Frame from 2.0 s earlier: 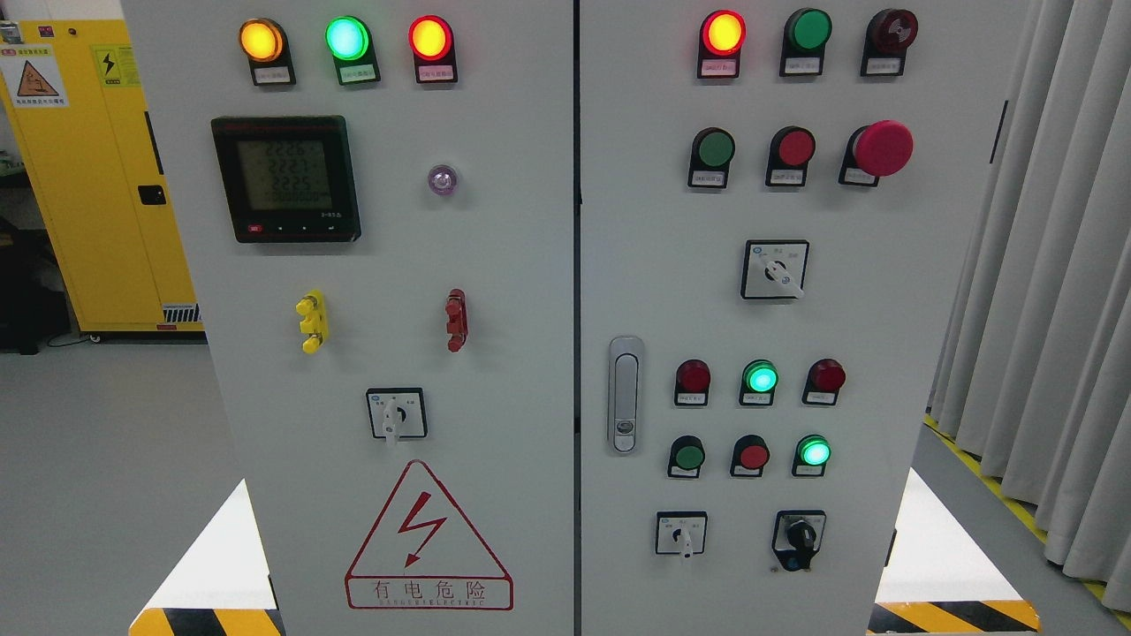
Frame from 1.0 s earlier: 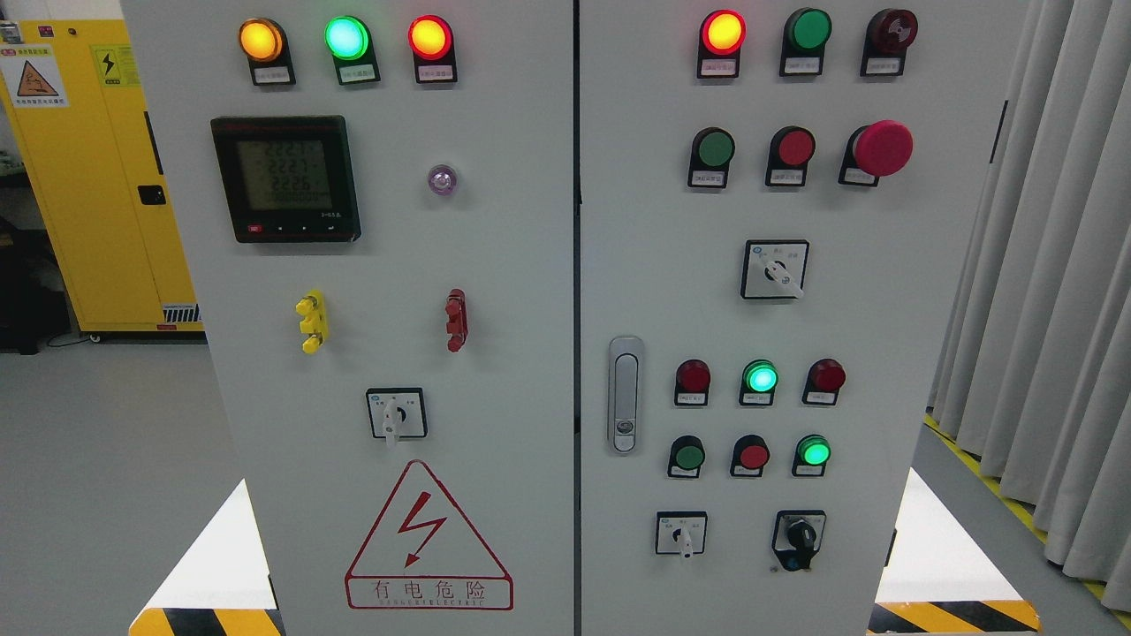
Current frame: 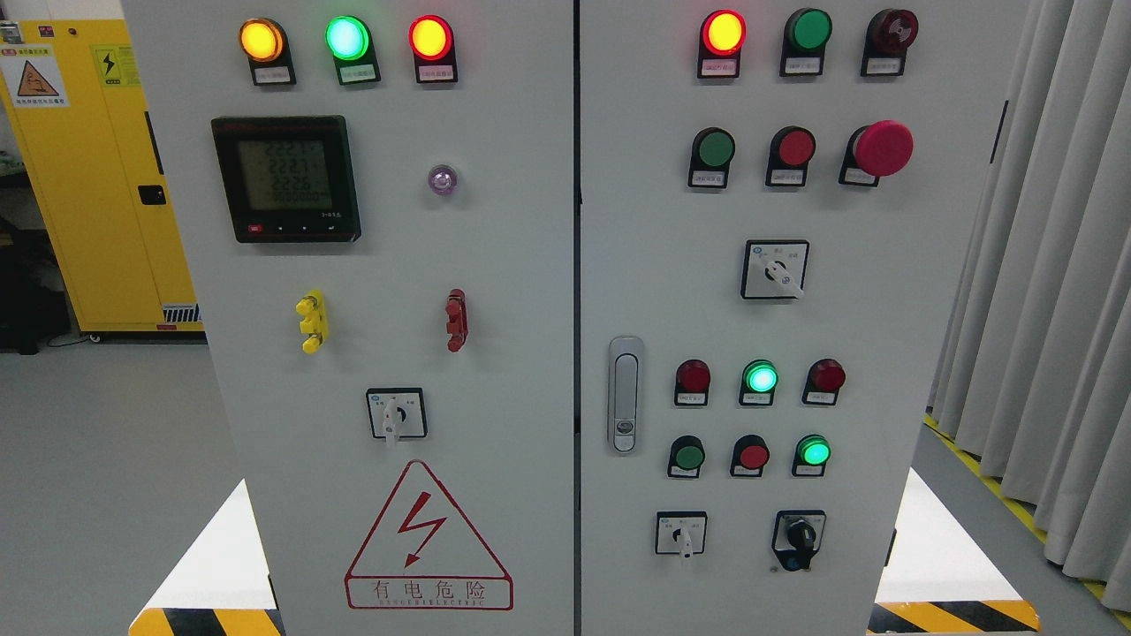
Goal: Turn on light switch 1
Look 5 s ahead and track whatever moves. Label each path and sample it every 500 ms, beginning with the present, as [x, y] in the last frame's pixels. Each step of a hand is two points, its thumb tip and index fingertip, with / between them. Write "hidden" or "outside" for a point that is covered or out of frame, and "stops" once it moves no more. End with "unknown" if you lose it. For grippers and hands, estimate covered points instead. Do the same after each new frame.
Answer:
gray robot hand: outside outside outside outside outside outside [392, 535]/[366, 541] [394, 521]/[369, 528] [395, 501]/[371, 510] [394, 484]/[370, 495] [397, 472]/[372, 483]

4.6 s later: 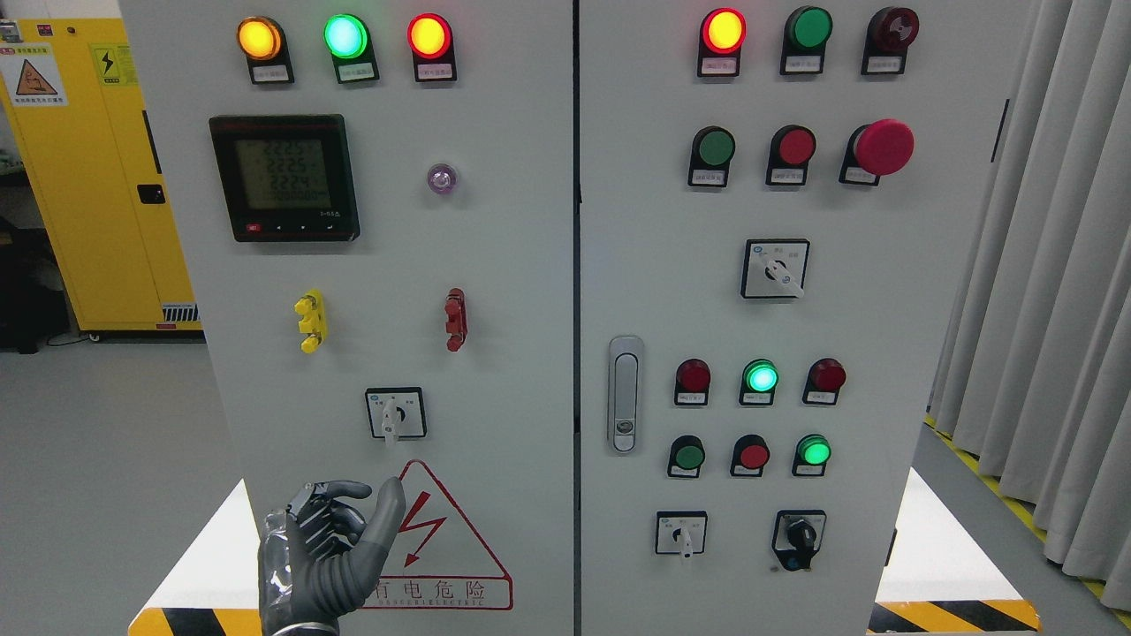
gray robot hand: [394, 481]/[369, 491] [397, 470]/[373, 481] [401, 458]/[376, 469] [402, 445]/[378, 456] [399, 436]/[375, 447] [401, 431]/[376, 443] [405, 430]/[381, 442] [404, 429]/[382, 443] [403, 424]/[384, 441] stops

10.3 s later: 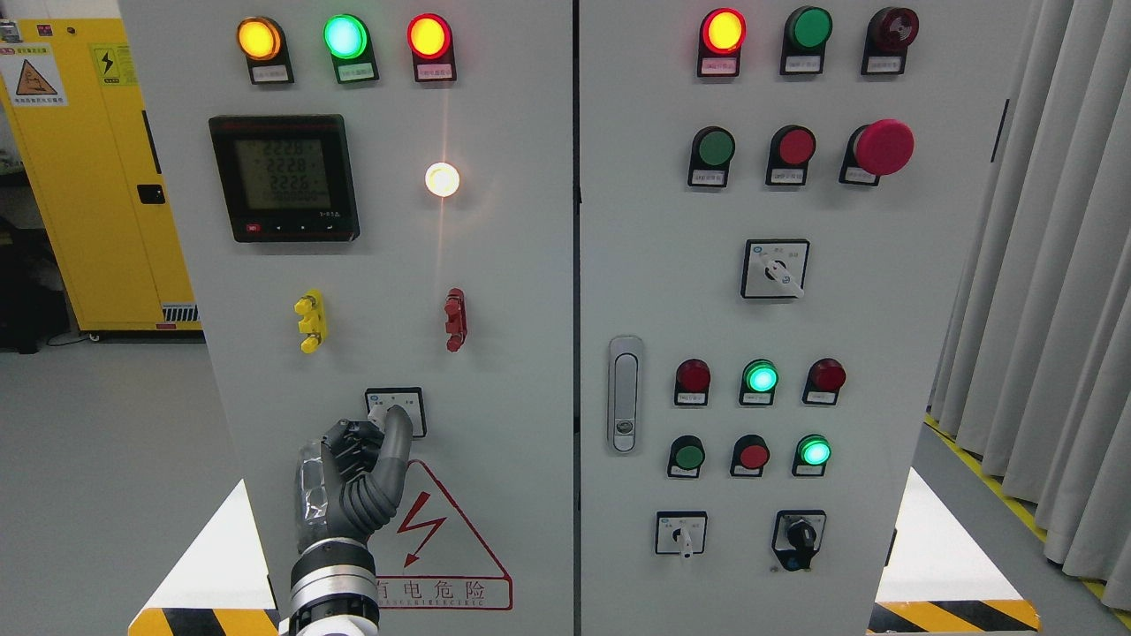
gray robot hand: [396, 408]/[382, 435] [399, 410]/[383, 436] [411, 408]/[388, 438] [411, 412]/[387, 444] [402, 435]/[380, 468] [383, 506]/[362, 532] outside outside outside outside outside

